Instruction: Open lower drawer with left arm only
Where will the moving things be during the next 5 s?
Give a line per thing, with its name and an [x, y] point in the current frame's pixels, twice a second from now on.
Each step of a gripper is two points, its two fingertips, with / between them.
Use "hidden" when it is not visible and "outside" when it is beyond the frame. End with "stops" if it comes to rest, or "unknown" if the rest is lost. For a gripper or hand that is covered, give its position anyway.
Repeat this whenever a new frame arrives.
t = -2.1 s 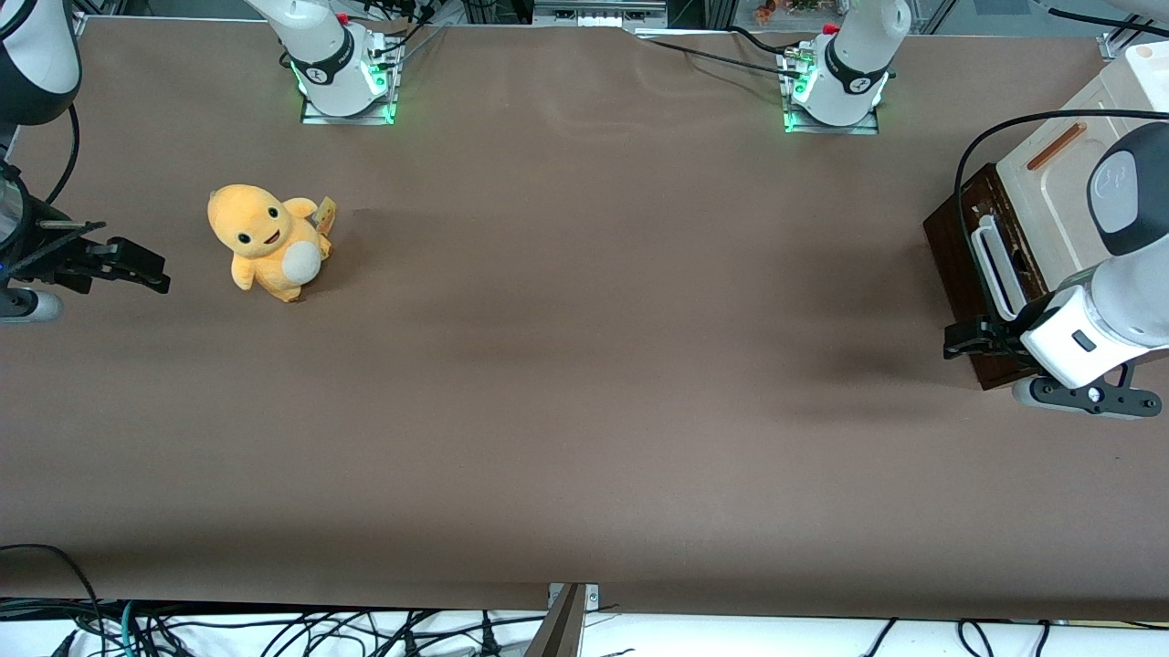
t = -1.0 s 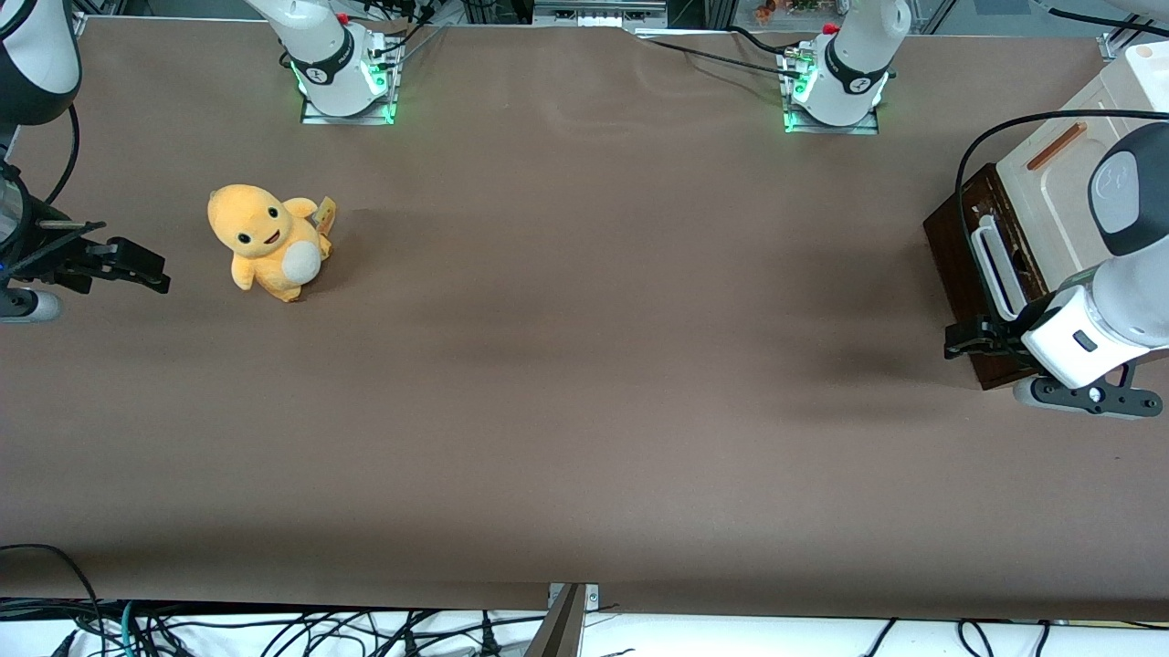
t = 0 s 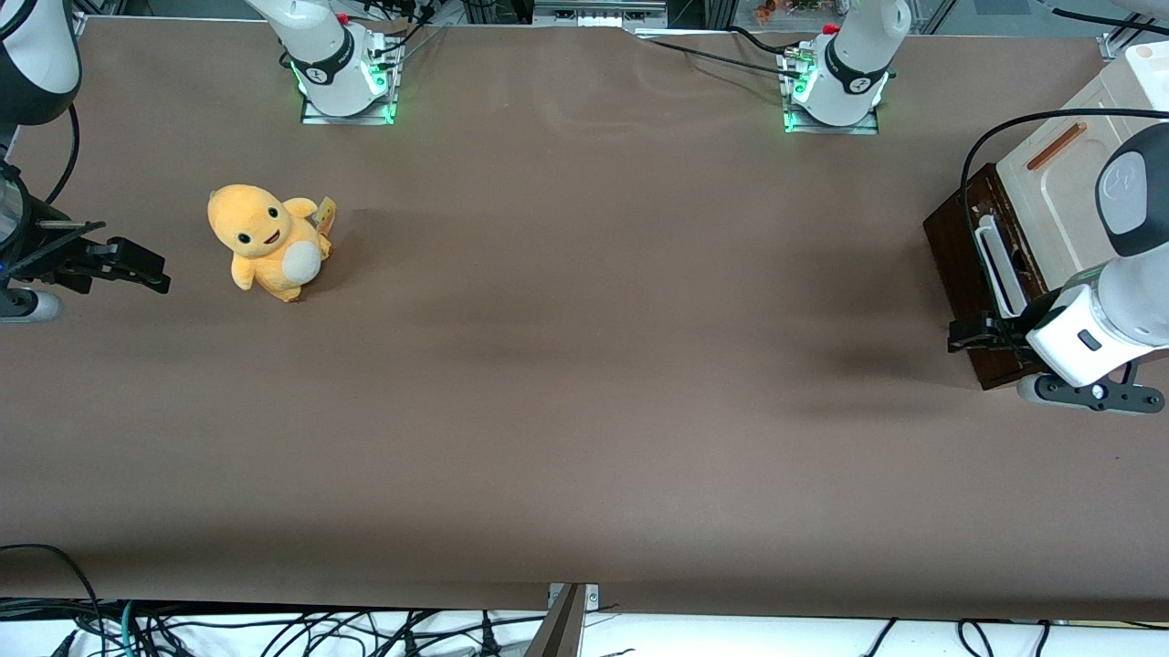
gripper: [952, 345]/[1019, 353] [932, 333]/[1002, 333] [918, 330]/[989, 325] [901, 328]/[969, 317] [900, 332]/[960, 313] [898, 329]/[948, 308] [909, 317]/[953, 298] [919, 314]/[963, 295] [931, 303]/[970, 285] [958, 293]/[994, 274] [973, 293]/[1010, 272]

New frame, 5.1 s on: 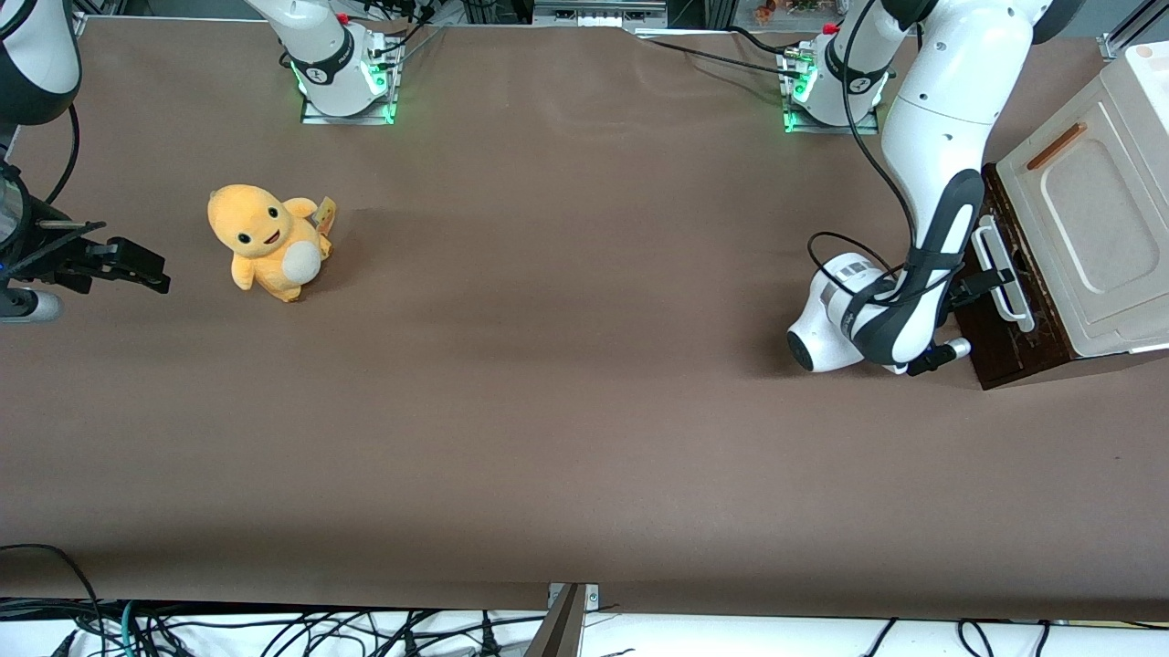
wooden drawer with white handle: [1048, 272] [1048, 272] [1048, 272] [1048, 272] [1048, 272] [1048, 272] [1045, 272] [1039, 272] [1030, 273] [1022, 273] [1015, 274]
gripper: [974, 293]/[1011, 272] [983, 294]/[1017, 275] [988, 292]/[1015, 276] [992, 290]/[1009, 278] [997, 287]/[1006, 281] [998, 286]/[1005, 282] [994, 287]/[1000, 283] [987, 288]/[994, 283] [977, 287]/[983, 283] [966, 288]/[972, 284] [960, 289]/[967, 284]

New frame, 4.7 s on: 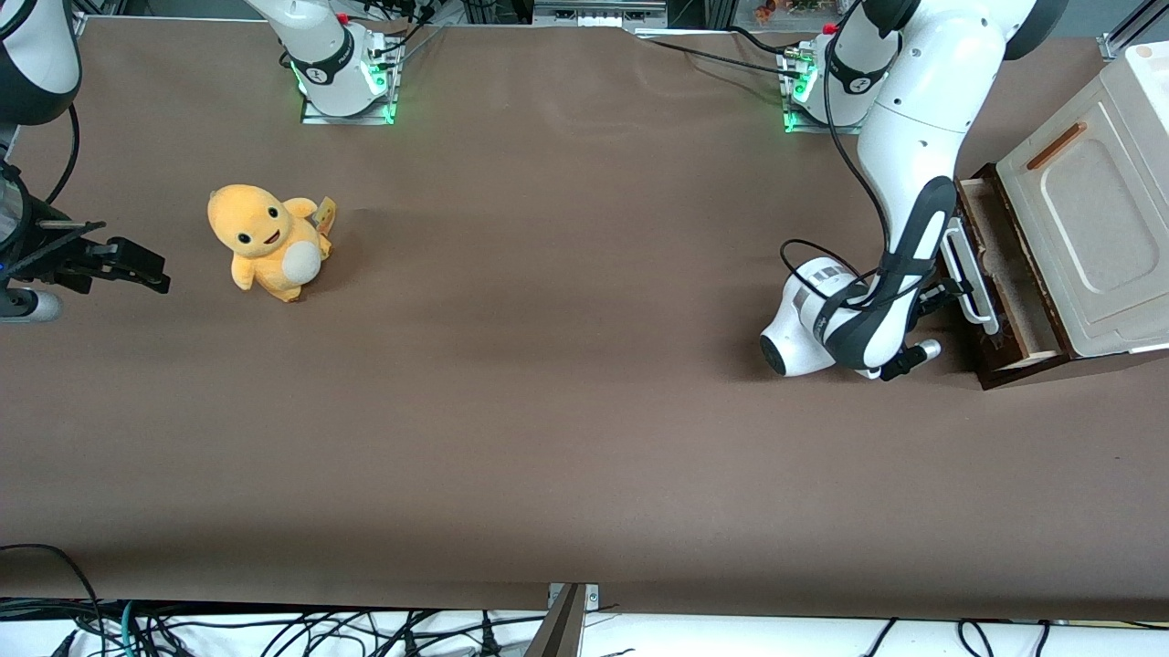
wooden drawer with white handle: [1017, 274] [1012, 274] [1006, 274] [1000, 274] [993, 274] stops
gripper: [963, 288]/[970, 284] [959, 289]/[965, 284] [952, 290]/[958, 285] [945, 289]/[952, 285] [935, 288]/[942, 283] [935, 288]/[942, 283] [933, 288]/[940, 283] [923, 285]/[932, 279] [902, 286]/[929, 272] [872, 299]/[919, 284] [855, 308]/[906, 289]

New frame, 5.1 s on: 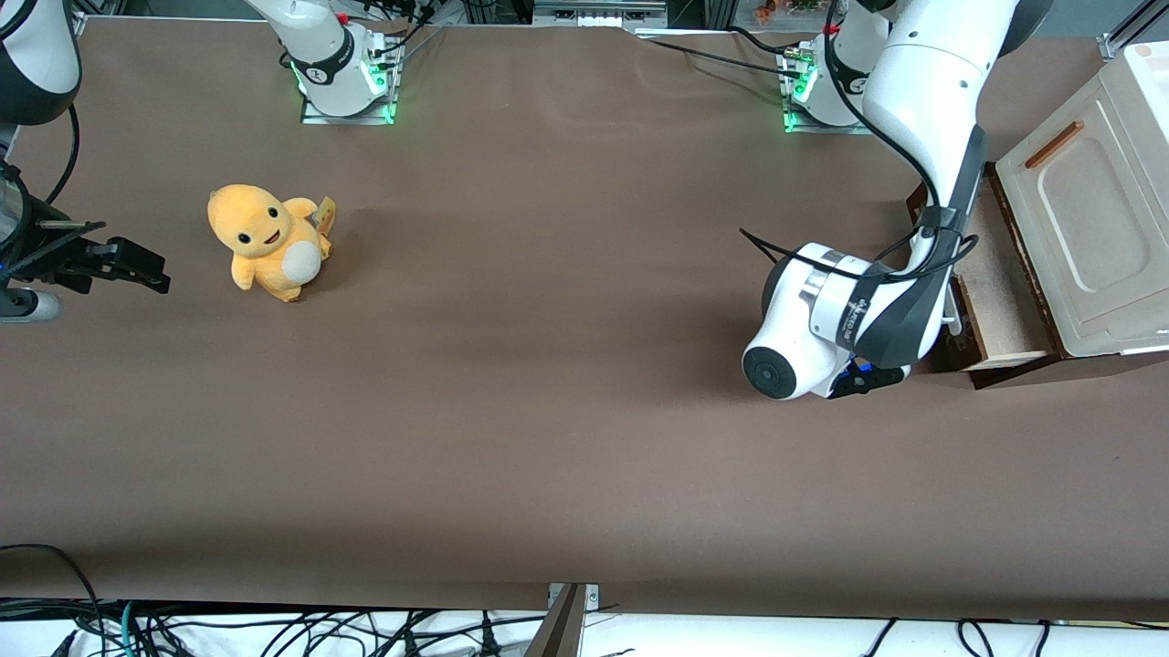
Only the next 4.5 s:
gripper: [855, 309]/[907, 290] [863, 312]/[922, 296] [889, 312]/[956, 300] [896, 324]/[966, 317] [917, 339]/[987, 336] [933, 349]/[1001, 346] [946, 345]/[1013, 351] [911, 357]/[975, 365] [919, 361]/[984, 369] [937, 363]/[1003, 369]

